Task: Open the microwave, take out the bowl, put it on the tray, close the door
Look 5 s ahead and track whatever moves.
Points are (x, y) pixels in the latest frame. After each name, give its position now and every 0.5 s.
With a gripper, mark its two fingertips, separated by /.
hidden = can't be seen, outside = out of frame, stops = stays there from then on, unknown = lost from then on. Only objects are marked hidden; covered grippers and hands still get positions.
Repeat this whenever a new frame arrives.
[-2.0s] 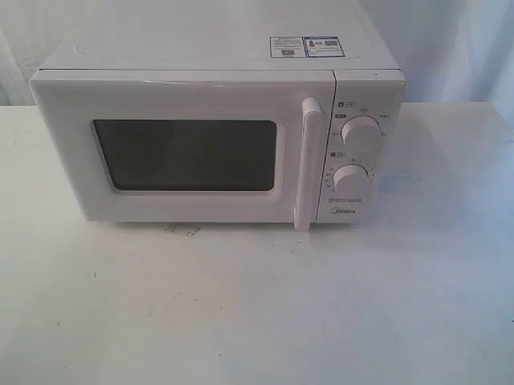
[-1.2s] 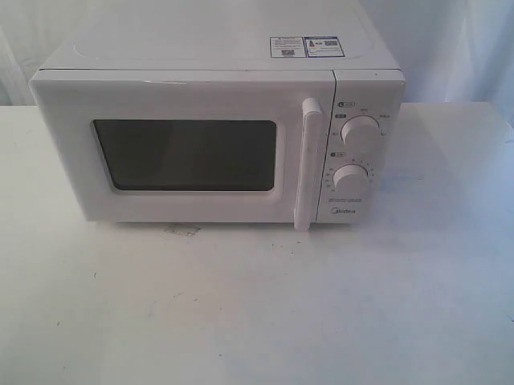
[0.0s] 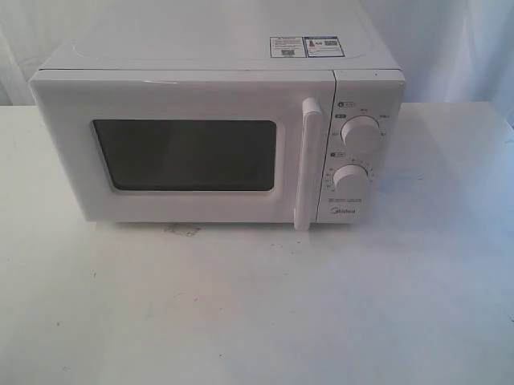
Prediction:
robot's right gripper: outside outside outside (475, 179)/(475, 179) (322, 190)/(322, 190) (317, 159)/(319, 156) (307, 165)/(330, 136) (301, 179)/(324, 144) (303, 162)/(330, 130) (291, 150)/(317, 125) (284, 152)/(308, 129)

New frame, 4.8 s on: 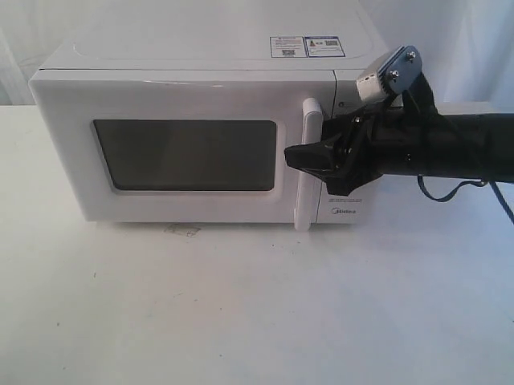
white microwave door: (192, 152) (192, 152) (192, 152) (192, 152) (190, 152) (189, 152) (188, 153) (187, 157) (186, 168) (182, 176) (184, 173)
robot's right gripper: (287, 157)/(312, 133) (284, 150)/(307, 128) (290, 146)/(307, 131) (290, 147)/(307, 132) (281, 147)/(300, 133) (281, 148)/(297, 136) (276, 146)/(292, 134) (272, 152)/(280, 144) (269, 180)/(275, 171) (274, 205)/(286, 185) (346, 112)/(350, 110)

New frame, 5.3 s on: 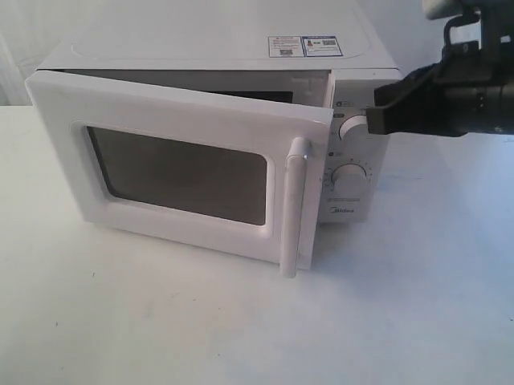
white microwave door: (186, 172) (185, 174) (159, 202) (122, 221) (88, 236) (64, 233) (41, 231) stops
robot's right gripper: (377, 97)/(377, 97) (313, 127)/(313, 127) (272, 158)/(272, 158) (196, 206)/(196, 206) (105, 273)/(105, 273) (137, 250)/(137, 250) (168, 206)/(168, 206) (180, 232)/(180, 232) (189, 207)/(188, 181) (184, 178)/(184, 146) (184, 172)/(187, 138)

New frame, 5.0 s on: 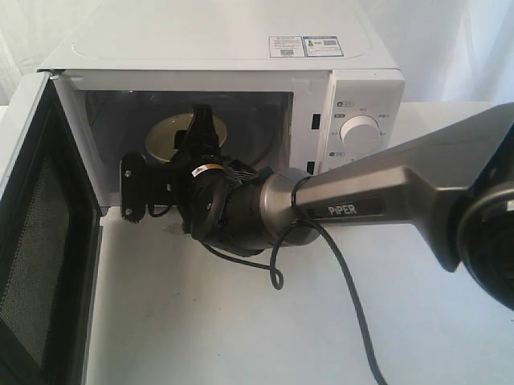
cream bowl: (186, 144) (186, 144) (186, 142) (190, 133) (182, 133) (181, 147) (225, 162) (284, 177) (270, 235) (252, 296) (239, 336)
robot's right gripper: (183, 172)/(186, 138) (182, 173)/(185, 140) (185, 176)/(187, 144) (184, 166)/(184, 161) (173, 171)/(174, 168) (172, 186)/(172, 183) (165, 218)/(166, 215) (252, 224)/(254, 220) (316, 239)/(318, 235) (279, 328)/(280, 324) outside

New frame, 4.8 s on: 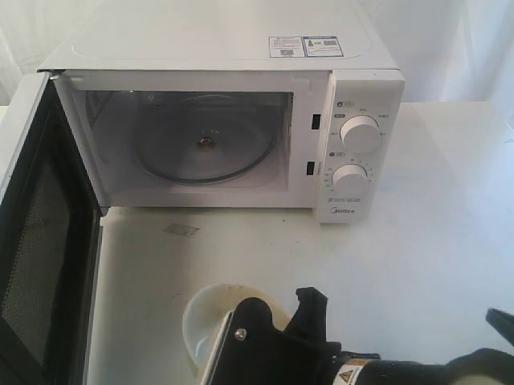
cream bowl: (239, 336) hidden hidden (414, 280) (419, 289) (428, 292) stops
robot's right gripper: outside (291, 382)/(292, 377) (372, 275)/(374, 272) (381, 291)/(384, 288) (378, 306)/(380, 303) (396, 311)/(398, 309) (372, 326)/(396, 299) (364, 304)/(397, 272) (358, 249)/(399, 227) (322, 276)/(322, 275) (339, 360)/(339, 360)

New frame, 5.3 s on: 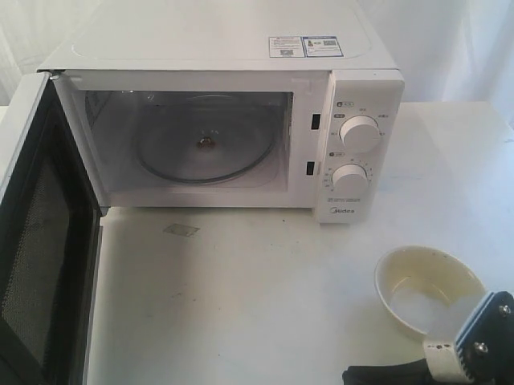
white microwave door: (39, 231) (39, 231) (39, 231) (39, 231) (39, 231) (57, 236) (113, 220) (159, 202) (174, 186) (186, 171) (190, 158)
robot's left gripper: outside outside outside outside outside outside outside (20, 182)/(24, 184) (96, 153)/(99, 155) (124, 123)/(128, 125) (129, 116)/(132, 118)
robot's right gripper: (349, 383)/(349, 383) outside outside outside outside outside (339, 366)/(339, 366) (328, 373)/(328, 373) outside outside (291, 329)/(291, 329)

